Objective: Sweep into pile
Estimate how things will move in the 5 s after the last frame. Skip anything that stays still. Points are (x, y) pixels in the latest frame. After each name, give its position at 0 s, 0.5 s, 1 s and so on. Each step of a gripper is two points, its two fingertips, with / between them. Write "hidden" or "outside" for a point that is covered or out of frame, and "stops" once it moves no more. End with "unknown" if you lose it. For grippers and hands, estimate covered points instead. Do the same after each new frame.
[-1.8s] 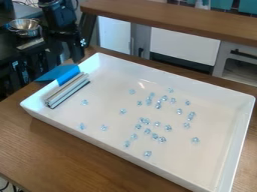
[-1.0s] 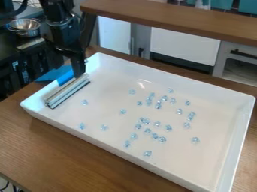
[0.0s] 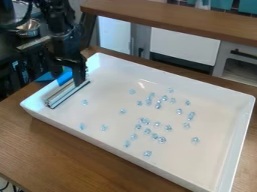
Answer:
silver aluminum bar: (67, 91) (67, 90) (66, 90) (68, 93) (71, 97) (75, 102) (88, 109) (114, 120) (141, 130) (147, 123) (153, 116)
light blue crystal beads: (149, 119) (149, 119) (148, 118) (148, 118) (149, 118) (150, 119) (152, 120) (156, 122) (159, 125) (169, 134) (178, 144)
white rectangular tray: (144, 119) (143, 119) (142, 119) (142, 119) (143, 119) (143, 119) (144, 119) (144, 119) (145, 119) (142, 121) (140, 123)
black robot gripper: (56, 77)/(79, 86) (54, 81)/(77, 90) (56, 85)/(77, 94) (59, 89)/(78, 98) (63, 94)/(79, 102) (67, 99)/(79, 106) (80, 106)/(91, 113) (106, 117)/(118, 124) (133, 128)/(145, 135) (137, 120)/(150, 127) (141, 113)/(155, 118)

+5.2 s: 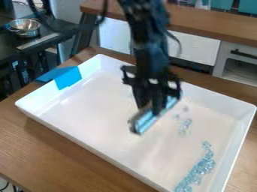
silver aluminum bar: (155, 113) (137, 106) (119, 100) (106, 95) (114, 98) (137, 104) (143, 106) (152, 111) (161, 119) (177, 132) (191, 149)
light blue crystal beads: (182, 148) (182, 148) (182, 148) (182, 148) (182, 148) (183, 148) (184, 148) (186, 149) (190, 152) (195, 157) (201, 162)
black robot gripper: (143, 109)/(157, 115) (126, 103)/(140, 108) (110, 97)/(122, 102) (98, 93)/(109, 98) (105, 95)/(117, 101) (128, 102)/(140, 108) (134, 103)/(146, 109) (143, 108)/(155, 114) (153, 115)/(162, 123) (167, 129)/(174, 137) (179, 145)/(187, 156)

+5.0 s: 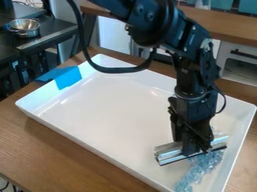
silver aluminum bar: (191, 149) (159, 109) (135, 99) (147, 107) (163, 114) (173, 119) (185, 131) (192, 143) (160, 105) (144, 84) (148, 95)
black robot gripper: (179, 145)/(187, 156) (149, 105)/(157, 112) (124, 98)/(136, 103) (139, 106)/(151, 112) (154, 111)/(165, 118) (163, 115)/(173, 124) (176, 127)/(185, 137) (181, 137)/(191, 147) (149, 102)/(161, 108) (134, 82)/(146, 87) (139, 93)/(151, 98)

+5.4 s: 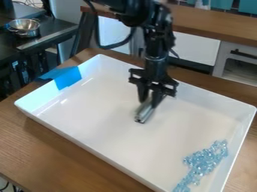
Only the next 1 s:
silver aluminum bar: (151, 104) (166, 113) (181, 123)
black robot gripper: (143, 102)/(155, 107) (157, 110)/(166, 117) (170, 118)/(178, 127)

